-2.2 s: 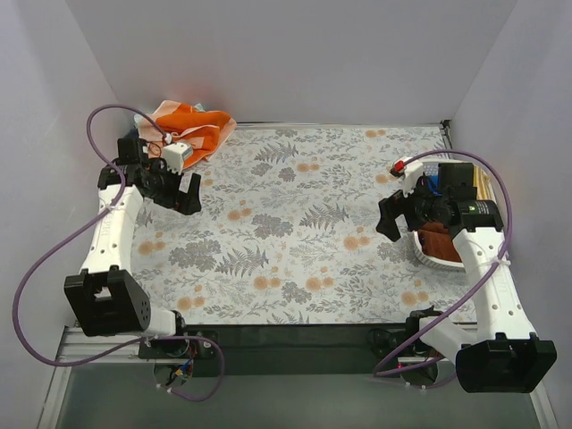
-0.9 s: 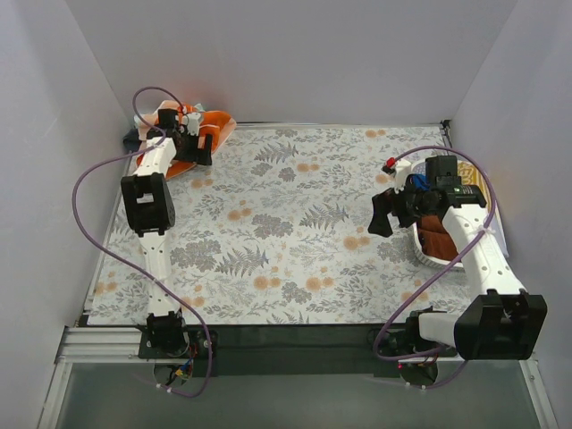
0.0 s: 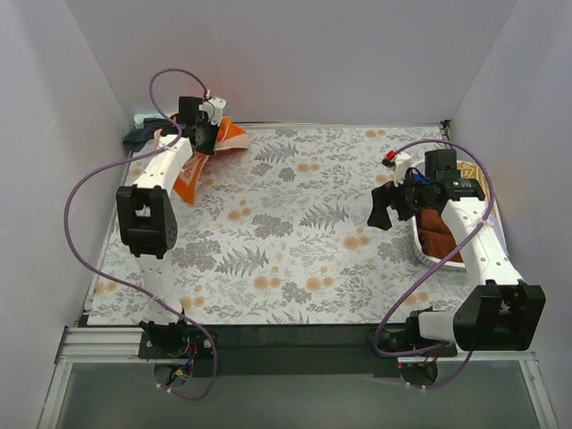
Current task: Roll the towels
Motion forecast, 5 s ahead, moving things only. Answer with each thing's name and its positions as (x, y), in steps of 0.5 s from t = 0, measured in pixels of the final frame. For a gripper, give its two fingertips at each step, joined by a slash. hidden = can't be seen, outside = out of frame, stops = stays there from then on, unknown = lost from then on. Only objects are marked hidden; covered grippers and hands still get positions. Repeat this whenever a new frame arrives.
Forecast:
orange Doraemon towel: (199, 154) (265, 200) (265, 201) (263, 200) (262, 197) (262, 195) (262, 194) (264, 208) (265, 223) (266, 231) (266, 231)
robot's left gripper: (213, 148)/(215, 149) (255, 211)/(263, 222) (262, 201)/(272, 218) (268, 190)/(280, 209) (285, 199)/(298, 222) (285, 198)/(293, 211) (276, 188)/(278, 190) (160, 139)/(162, 140) (172, 182)/(175, 184) (178, 225)/(180, 227) (178, 225)/(180, 228)
robot's right gripper: (369, 222)/(391, 207) (364, 215)/(385, 201) (337, 213)/(352, 204) (321, 197)/(334, 195) (306, 200)/(317, 200) (307, 201)/(308, 201) (311, 198)/(312, 198) (349, 162)/(350, 162) (354, 219)/(357, 217) (347, 217)/(356, 213) (317, 244)/(327, 237)

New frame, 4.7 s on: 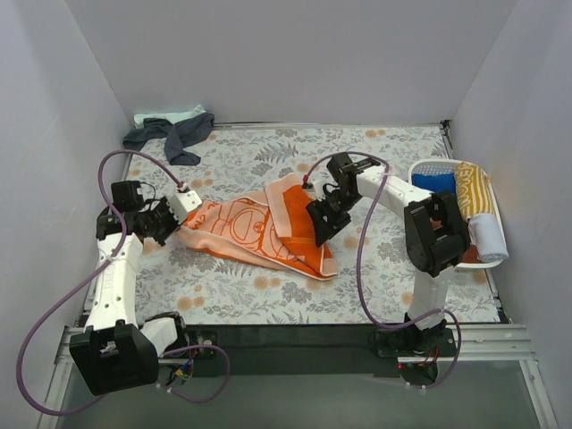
orange Doraemon towel: (266, 231) (266, 231) (266, 231) (252, 191) (248, 170) (251, 205) (254, 225) stops
robot's left gripper: (178, 225)/(180, 228) (179, 225)/(180, 227) (179, 223)/(180, 225) (147, 165)/(149, 166) (117, 124)/(120, 126) (86, 147)/(90, 148) (127, 169)/(130, 170) (132, 167)/(148, 171) (154, 232)/(161, 236) (153, 258)/(159, 262) (142, 268)/(147, 270)
robot's right gripper: (317, 245)/(327, 238) (314, 250)/(321, 245) (326, 235)/(327, 235) (396, 165)/(397, 165) (405, 140)/(406, 140) (407, 180)/(408, 179) (374, 171)/(375, 171) (362, 156)/(383, 154) (353, 238)/(358, 234) (369, 254)/(374, 252) (364, 254)/(369, 251)

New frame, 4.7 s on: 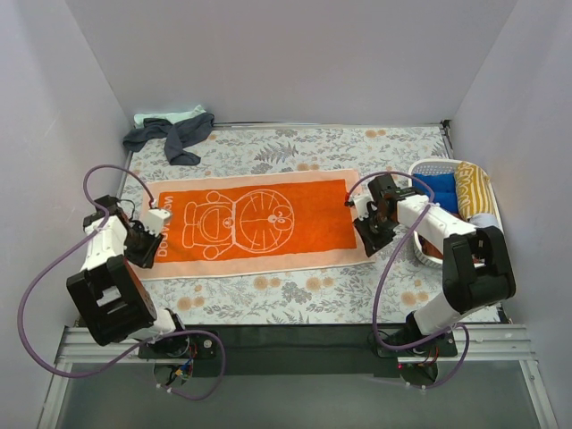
robot's left gripper: (147, 262)/(152, 266) (138, 274)/(142, 276) (133, 275)/(137, 277) (137, 260)/(147, 266) (117, 186)/(130, 191) (133, 177)/(145, 182) (134, 181)/(147, 185) (138, 184)/(147, 187) (145, 181)/(152, 183) (147, 181)/(154, 183) (150, 183)/(155, 184)
robot's right gripper: (367, 255)/(372, 252) (364, 256)/(367, 253) (369, 255)/(372, 252) (362, 262)/(373, 249) (357, 172)/(367, 166) (356, 175)/(366, 171) (354, 172)/(361, 170) (354, 171)/(356, 170) stops

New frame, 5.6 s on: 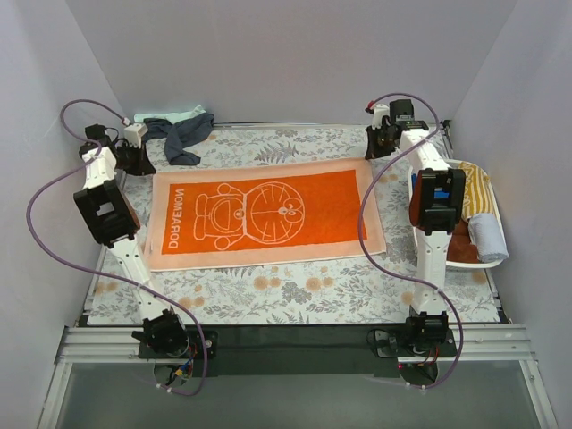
orange Doraemon towel: (264, 214) (261, 210) (264, 228) (266, 233) stops
robot's left gripper: (154, 170)/(156, 171) (141, 161)/(142, 161) (144, 206)/(145, 207) (150, 236)/(151, 238) (142, 226)/(143, 227) (149, 250)/(150, 252) (149, 250)/(150, 251) (142, 235)/(143, 237) (146, 251)/(148, 253) (141, 236)/(146, 242) (161, 247)/(166, 250)
robot's right gripper: (368, 157)/(369, 157) (375, 152)/(376, 151) (379, 189)/(381, 188) (383, 214)/(385, 213) (390, 210)/(391, 209) (390, 237)/(391, 236) (390, 237)/(391, 236) (391, 228)/(392, 227) (390, 240)/(392, 239) (382, 226)/(390, 218) (363, 235)/(370, 228)

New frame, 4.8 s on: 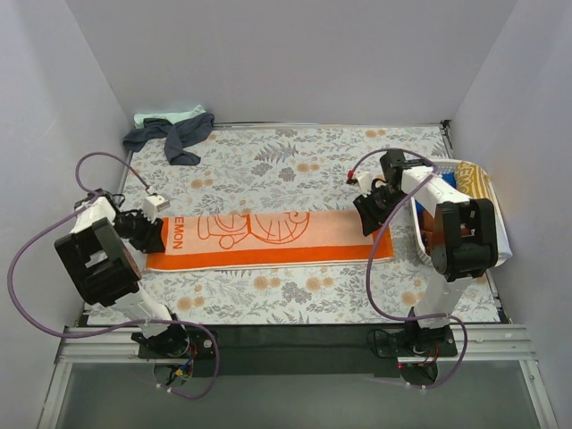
orange Doraemon towel: (268, 240) (264, 232) (261, 224) (258, 219) (258, 219) (266, 217) (255, 218) stops
robot's left gripper: (160, 245)/(165, 249) (152, 234)/(156, 235) (144, 232)/(151, 235) (146, 229)/(155, 232) (147, 228)/(157, 231) (143, 222)/(164, 229) (144, 213)/(166, 220) (142, 216)/(165, 220) (140, 214)/(163, 218) (173, 219)/(184, 225) (191, 235)/(194, 236)
robot's right gripper: (365, 234)/(372, 228) (352, 220)/(362, 213) (354, 191)/(365, 185) (360, 203)/(374, 200) (359, 211)/(363, 211) (378, 192)/(379, 191) (322, 201)/(323, 200) (313, 209)/(314, 209) (308, 207)/(310, 207) (306, 192)/(313, 189) (320, 198)/(324, 196)

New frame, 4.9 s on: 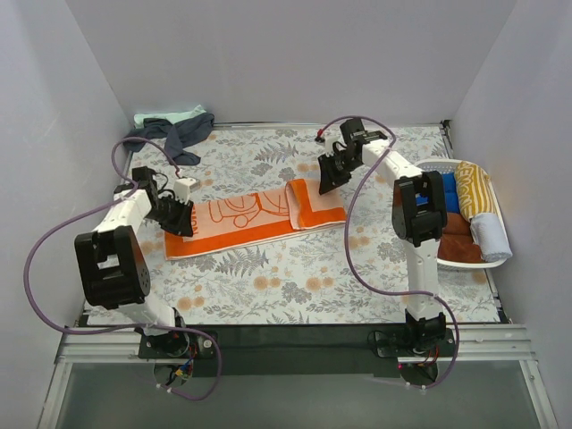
orange Doraemon towel: (255, 218) (258, 220) (260, 223) (262, 223) (272, 219) (284, 213) (284, 213) (284, 211) (283, 212) (285, 206) (283, 204)
robot's left gripper: (190, 233)/(193, 234) (194, 218)/(195, 218) (209, 187)/(215, 190) (218, 206)/(223, 209) (262, 176)/(266, 180) (247, 171)/(262, 185) (248, 199)/(256, 225) (287, 276)/(280, 298) (287, 278)/(285, 284) (288, 276)/(288, 279) (283, 259)/(283, 261)
robot's right gripper: (320, 193)/(324, 192) (326, 233)/(329, 231) (314, 245)/(318, 240) (316, 250)/(320, 246) (307, 273)/(312, 270) (306, 240)/(311, 236) (298, 250)/(302, 249) (297, 247)/(303, 246) (296, 253)/(301, 250) (297, 263)/(303, 261) (308, 225)/(320, 216)

